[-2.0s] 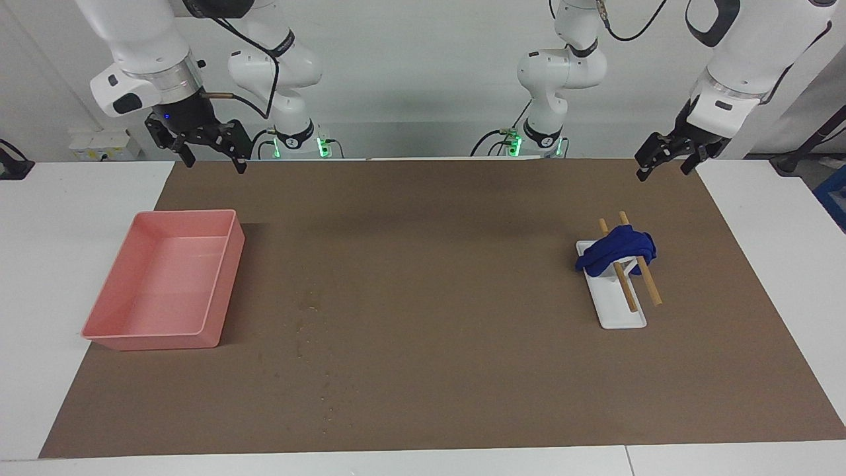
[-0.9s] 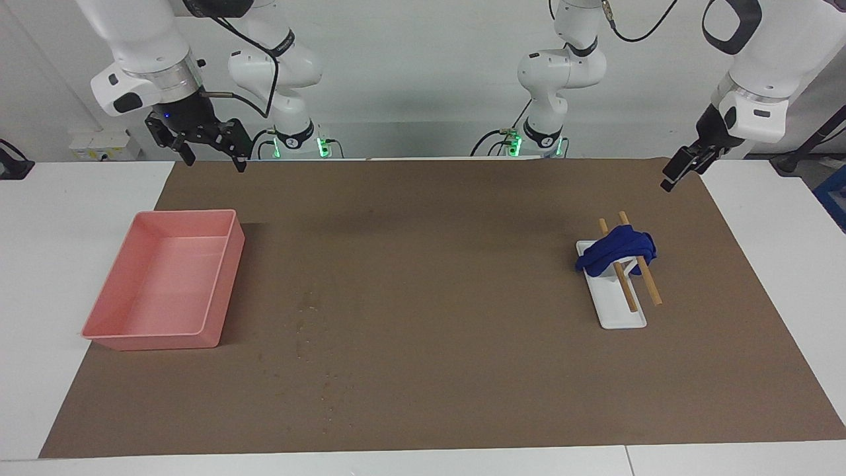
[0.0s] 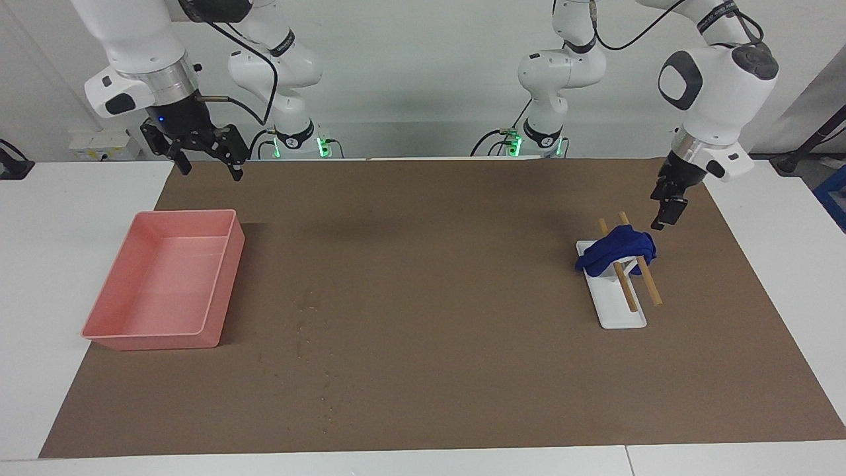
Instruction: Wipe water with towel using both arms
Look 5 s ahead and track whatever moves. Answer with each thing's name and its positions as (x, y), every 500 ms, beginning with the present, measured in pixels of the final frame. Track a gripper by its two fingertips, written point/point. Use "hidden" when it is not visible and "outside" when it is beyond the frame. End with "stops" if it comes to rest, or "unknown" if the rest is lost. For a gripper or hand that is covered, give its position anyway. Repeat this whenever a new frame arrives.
blue towel: (617, 250) (617, 250) (617, 250) (618, 250) (619, 250) (614, 247) (575, 238) (484, 226) (439, 218) (426, 214) (401, 209)
robot's left gripper: (658, 228)/(656, 200) (648, 256)/(643, 227) (646, 257)/(641, 232) (645, 252)/(643, 244) (644, 247)/(643, 240) (627, 240)/(626, 233) (588, 227)/(585, 220) (498, 214)/(495, 207) (447, 206)/(443, 199) (437, 195)/(432, 189) (405, 178)/(401, 172)
robot's right gripper: (189, 172)/(237, 178) (192, 182)/(240, 188) (194, 182)/(241, 188) (194, 181)/(242, 187) (195, 182)/(242, 188) (195, 182)/(242, 188) (215, 183)/(261, 189) (304, 176)/(342, 187) (371, 179)/(396, 198) (388, 182)/(409, 203) (400, 189)/(414, 204)

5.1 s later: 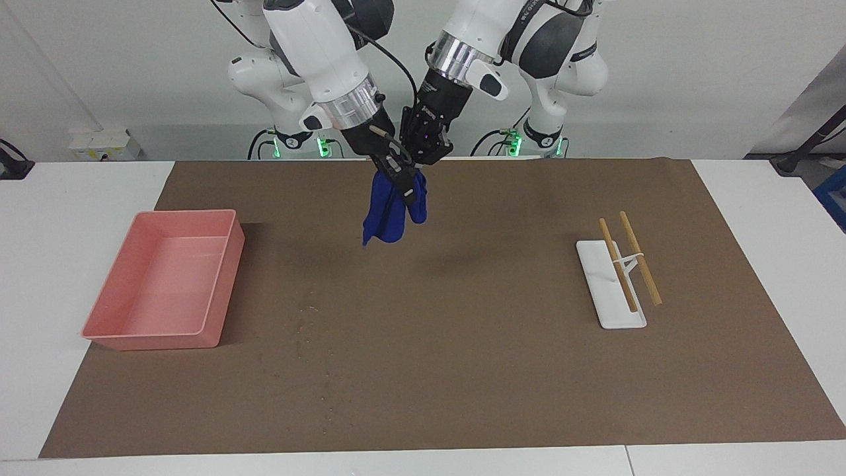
blue towel: (393, 208) (394, 207) (383, 210) (344, 263) (303, 341) (301, 384) (306, 383) (306, 366) (307, 339) (310, 305) (307, 266)
robot's left gripper: (406, 178)/(401, 172) (406, 179)/(401, 172) (453, 197)/(438, 169) (535, 200)/(538, 170) (604, 206)/(624, 184) (622, 187)/(657, 169) (624, 182)/(663, 169) (632, 182)/(670, 169) (629, 192)/(669, 181) stops
robot's right gripper: (402, 193)/(412, 203) (405, 197)/(408, 201) (393, 205)/(395, 208) (326, 266)/(328, 269) (302, 350)/(304, 353) (311, 386)/(313, 389) (320, 372)/(322, 375) (318, 355)/(320, 357) (317, 327)/(319, 329) (323, 283)/(324, 284) (313, 246)/(313, 246)

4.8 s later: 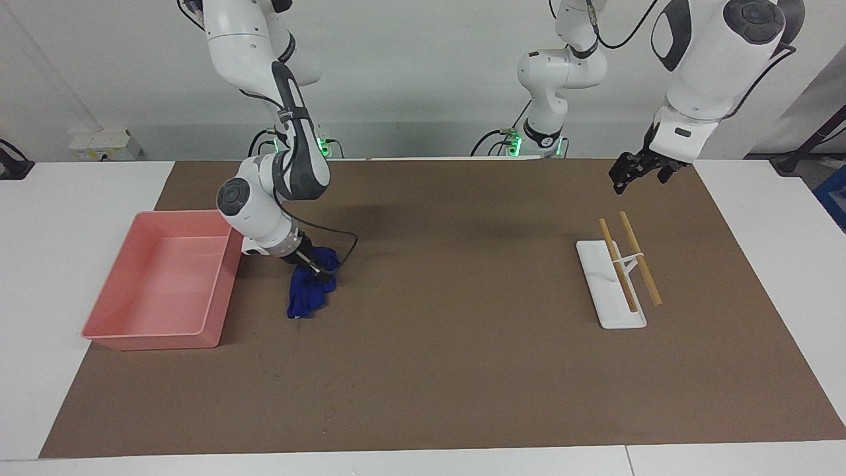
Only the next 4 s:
blue towel: (312, 283) (298, 240) (226, 231) (186, 251) (176, 270) (186, 271) (187, 266) stops
robot's right gripper: (318, 256)/(319, 257) (304, 237)/(305, 237) (231, 223)/(231, 224) (184, 249)/(184, 249) (182, 268)/(182, 268) (177, 254)/(196, 262) (153, 226)/(190, 235) (178, 209)/(221, 214) (175, 190)/(222, 195)

